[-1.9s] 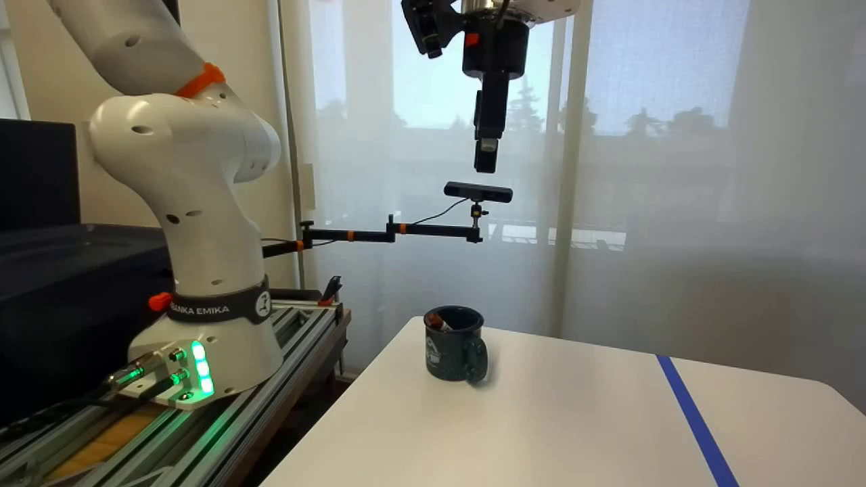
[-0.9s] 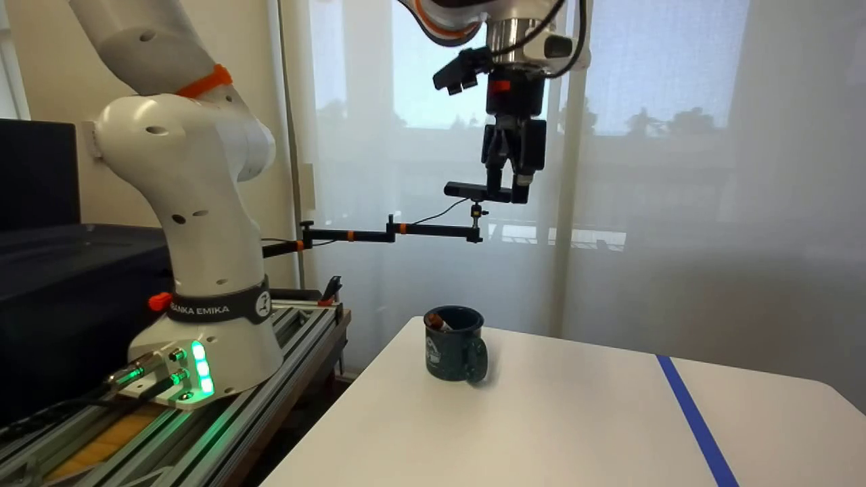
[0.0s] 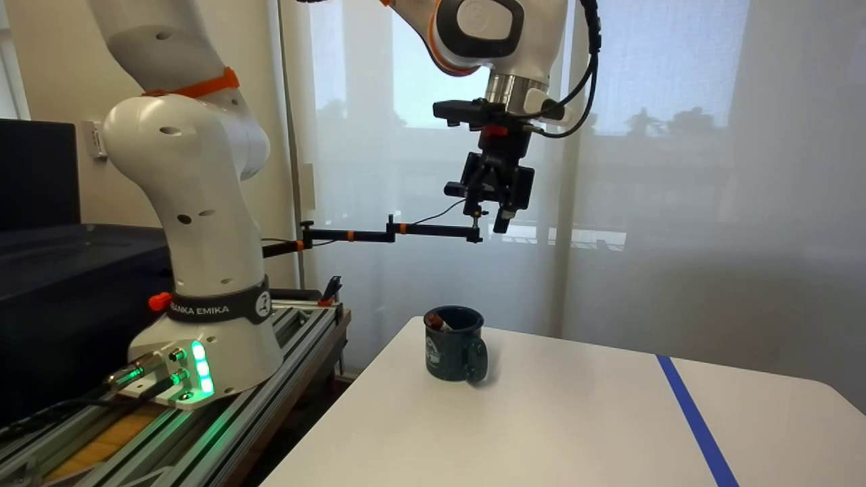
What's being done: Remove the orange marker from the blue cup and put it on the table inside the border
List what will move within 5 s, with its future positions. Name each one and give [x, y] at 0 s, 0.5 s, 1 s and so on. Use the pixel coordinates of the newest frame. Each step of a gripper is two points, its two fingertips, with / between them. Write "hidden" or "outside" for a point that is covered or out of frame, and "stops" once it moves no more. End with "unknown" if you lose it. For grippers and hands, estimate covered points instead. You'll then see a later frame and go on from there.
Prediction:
gripper: [498, 233]/[469, 217] [480, 256]/[451, 235] [482, 287]/[449, 265] [477, 305]/[443, 282] [478, 312]/[444, 288] [479, 329]/[448, 303] [485, 322]/[454, 297] [476, 306]/[447, 283] [461, 309]/[434, 286] [452, 316]/[428, 291] [442, 325]/[424, 302]

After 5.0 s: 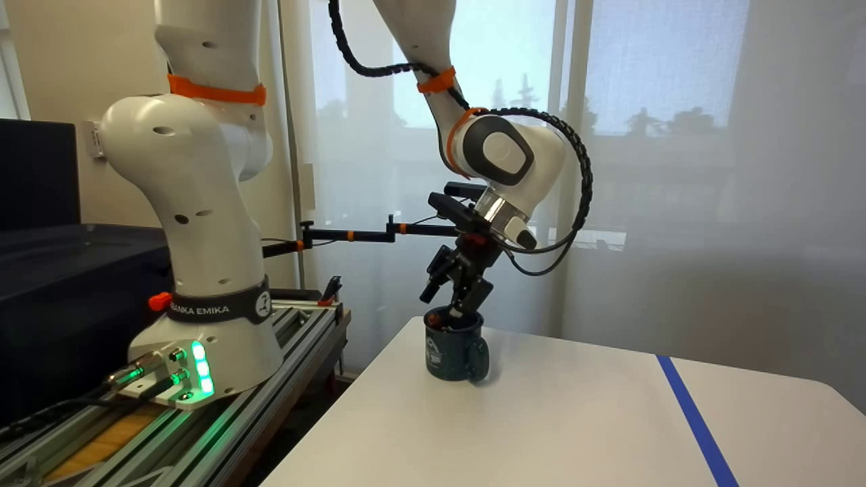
orange Expo marker: [451, 338] [451, 338] [449, 337] [449, 336] [450, 314] [444, 295] [441, 302] [466, 327] [476, 357] [484, 388] [492, 418]
gripper: [442, 325]/[424, 302] [440, 327]/[426, 308] [435, 324]/[428, 315] [434, 322]/[430, 316] [436, 304]/[431, 299] [431, 284]/[425, 279] [420, 287]/[417, 284] [439, 313]/[439, 309] [479, 375]/[477, 368] [462, 422]/[461, 413] [460, 424]/[457, 412]

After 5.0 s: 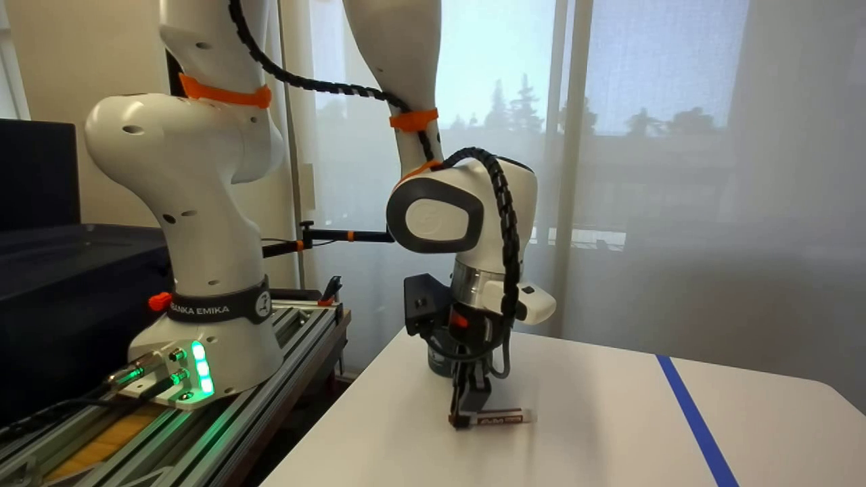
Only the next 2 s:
gripper: [460, 424]/[457, 412] [453, 424]/[446, 388] [456, 392]/[449, 355] [474, 352]/[478, 319] [473, 349]/[478, 316]

